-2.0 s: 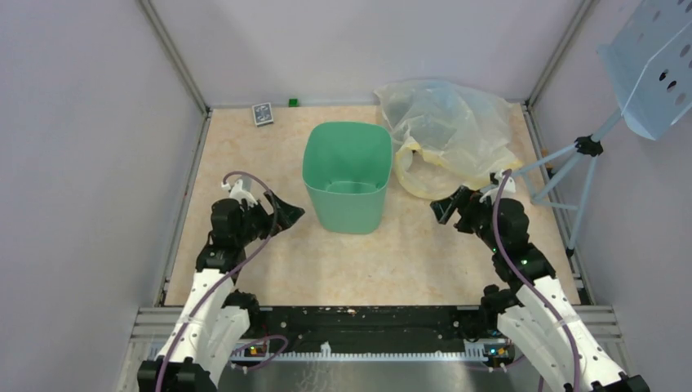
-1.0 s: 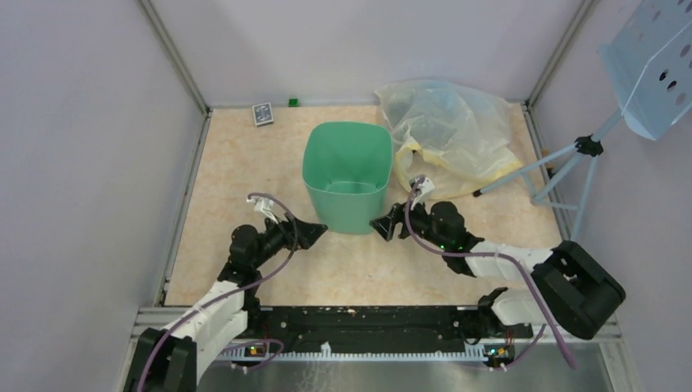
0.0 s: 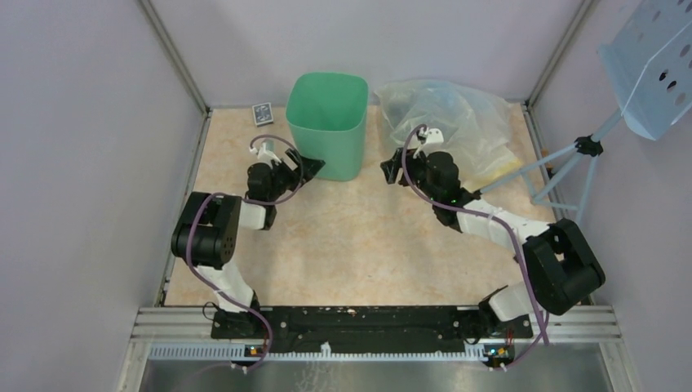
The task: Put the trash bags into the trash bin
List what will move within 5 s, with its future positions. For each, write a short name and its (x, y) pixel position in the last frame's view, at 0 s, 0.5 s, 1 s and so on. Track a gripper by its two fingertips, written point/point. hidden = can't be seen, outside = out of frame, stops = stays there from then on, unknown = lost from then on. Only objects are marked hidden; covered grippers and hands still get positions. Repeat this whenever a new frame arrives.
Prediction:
clear plastic bag with yellow rim: (449, 136) (449, 136) (443, 142) (435, 150) (430, 155) (430, 155) (430, 155) (437, 155) (446, 155) stops
robot's left gripper: (310, 171)/(323, 161) (316, 182)/(334, 179) (318, 193)/(339, 194) (321, 200)/(342, 206) (344, 194)/(369, 209) (378, 182)/(398, 208) (385, 180)/(400, 206) (390, 188)/(390, 188) (406, 162)/(406, 162) (396, 185)/(396, 185) (396, 191)/(396, 191)
robot's right gripper: (383, 163)/(402, 161) (396, 176)/(421, 175) (400, 160)/(401, 160) (362, 202)/(378, 191) (423, 182)/(446, 187) (447, 199)/(466, 217) (455, 199)/(471, 222) (443, 209)/(456, 218) (416, 216)/(416, 216) (413, 185)/(414, 185) (419, 184)/(419, 184)

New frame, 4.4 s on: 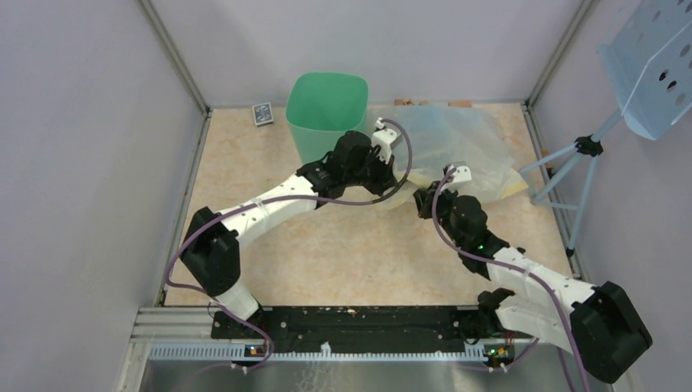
clear plastic bag with yellow rim: (446, 155) (445, 157) (445, 159) (444, 161) (443, 167) (441, 172) (440, 171) (442, 168) (445, 164) (442, 167) (435, 172)
robot's left gripper: (396, 182)/(396, 182) (397, 191)/(397, 191) (398, 194)/(398, 194) (398, 184)/(398, 184) (392, 183)/(393, 183) (380, 177)/(397, 189) (391, 161)/(411, 185) (409, 161)/(409, 161) (414, 163)/(414, 163) (407, 168)/(407, 168) (401, 181)/(401, 181)
robot's right gripper: (414, 189)/(414, 189) (418, 183)/(418, 183) (426, 181)/(426, 181) (410, 203)/(411, 203) (408, 217)/(408, 217) (426, 181)/(426, 181) (422, 169)/(423, 169) (428, 171)/(429, 171) (407, 199)/(408, 199) (400, 205)/(405, 204) (409, 173)/(426, 176)

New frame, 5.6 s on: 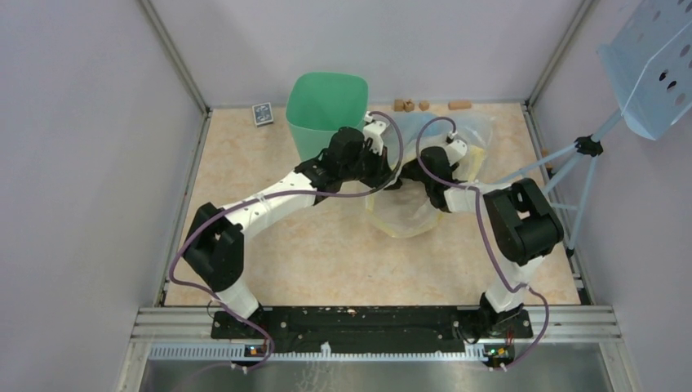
clear plastic bag with yellow rim: (428, 170) (428, 165) (433, 162) (453, 150) (456, 140) (453, 143) stops
black trash bag: (411, 171) (414, 170) (429, 169) (454, 172) (411, 215) (381, 226) (358, 225) (360, 227) (364, 230) (363, 229) (360, 227)
robot's left gripper: (394, 176)/(394, 176) (391, 169)/(391, 169) (400, 172)/(400, 172) (439, 144)/(439, 144) (424, 131)/(442, 141) (356, 161)/(381, 174) (320, 230)/(343, 235) (323, 222)/(348, 233) (339, 213)/(360, 230) (329, 213)/(329, 213) (329, 219)/(329, 219)
robot's right gripper: (411, 158)/(428, 170) (423, 162)/(423, 162) (441, 162)/(441, 162) (468, 168)/(468, 168) (421, 214)/(422, 214) (377, 237)/(392, 228) (385, 239)/(401, 233) (379, 238)/(396, 232) (369, 229)/(387, 223) (389, 226)/(389, 226) (392, 198)/(408, 194)

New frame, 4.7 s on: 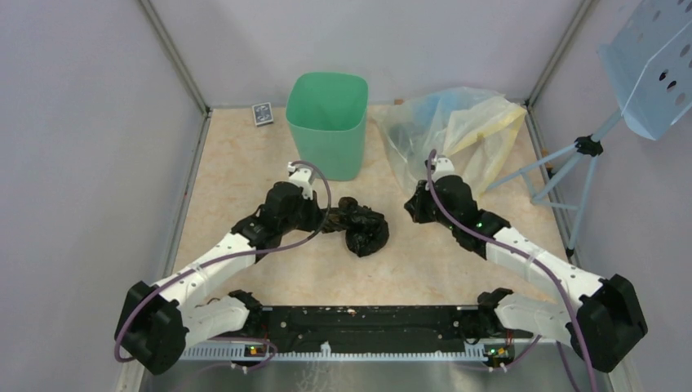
black trash bag: (359, 225) (360, 226) (357, 219) (362, 212) (364, 205) (352, 201) (355, 206) (371, 224) (383, 243) (381, 249) (380, 249)
robot's left gripper: (324, 216)/(324, 216) (330, 221)/(330, 221) (319, 228)/(319, 228) (302, 227)/(302, 227) (298, 219)/(298, 219) (295, 198)/(295, 198) (340, 228)/(340, 228) (406, 289)/(412, 297) (415, 273)/(432, 299) (361, 224)/(370, 227) (337, 220)/(346, 220)
robot's right gripper: (405, 205)/(405, 205) (379, 224)/(400, 217) (392, 236)/(392, 236) (446, 202)/(447, 202) (452, 193)/(452, 193) (406, 165)/(431, 165) (386, 207)/(405, 201) (396, 206)/(417, 204) (393, 214)/(412, 209) (367, 238)/(383, 229) (386, 238)/(386, 238)

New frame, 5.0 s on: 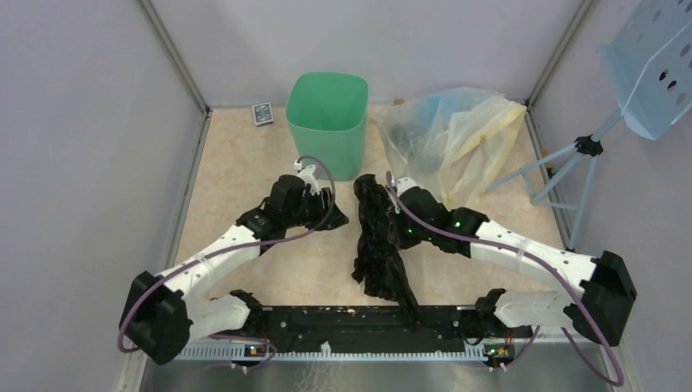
black trash bag: (381, 249) (395, 253) (402, 253) (405, 239) (395, 242) (396, 251) (395, 253) (395, 253) (395, 251) (399, 230) (398, 211)
robot's left gripper: (338, 221)/(348, 220) (360, 230)/(371, 229) (374, 229)/(380, 229) (362, 216)/(362, 216) (344, 227)/(344, 227) (340, 245)/(340, 245) (338, 253)/(338, 253) (339, 253)/(339, 253) (340, 253)/(340, 253) (346, 246)/(346, 246) (336, 212)/(357, 215)
robot's right gripper: (390, 238)/(390, 238) (416, 243)/(416, 243) (418, 242)/(418, 242) (443, 218)/(443, 218) (417, 226)/(419, 226) (382, 229)/(400, 220) (366, 203)/(379, 198) (356, 208)/(369, 203) (366, 211)/(367, 211) (411, 169)/(411, 169) (401, 154)/(423, 152)

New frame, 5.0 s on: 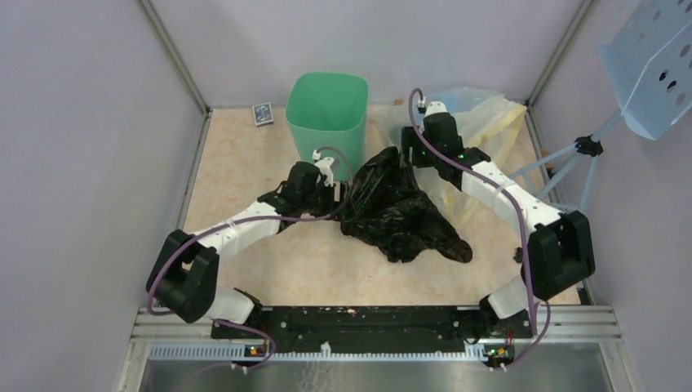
black trash bag: (398, 211) (401, 218) (401, 218) (404, 219) (402, 212) (401, 218) (393, 217) (382, 218) (388, 221) stops
robot's left gripper: (336, 212)/(357, 215) (368, 236)/(380, 247) (380, 241)/(388, 249) (384, 236)/(384, 236) (382, 196)/(382, 196) (381, 191)/(381, 191) (331, 183)/(338, 185) (324, 184)/(348, 197) (358, 202)/(370, 214) (375, 192)/(375, 192) (388, 183)/(388, 183)
robot's right gripper: (401, 155)/(423, 153) (424, 195)/(443, 193) (427, 213)/(444, 211) (424, 216)/(441, 214) (407, 218)/(422, 209) (401, 210)/(401, 209) (405, 183)/(406, 183) (401, 182)/(401, 182) (396, 180)/(397, 180) (402, 179)/(421, 173) (399, 198)/(414, 186)

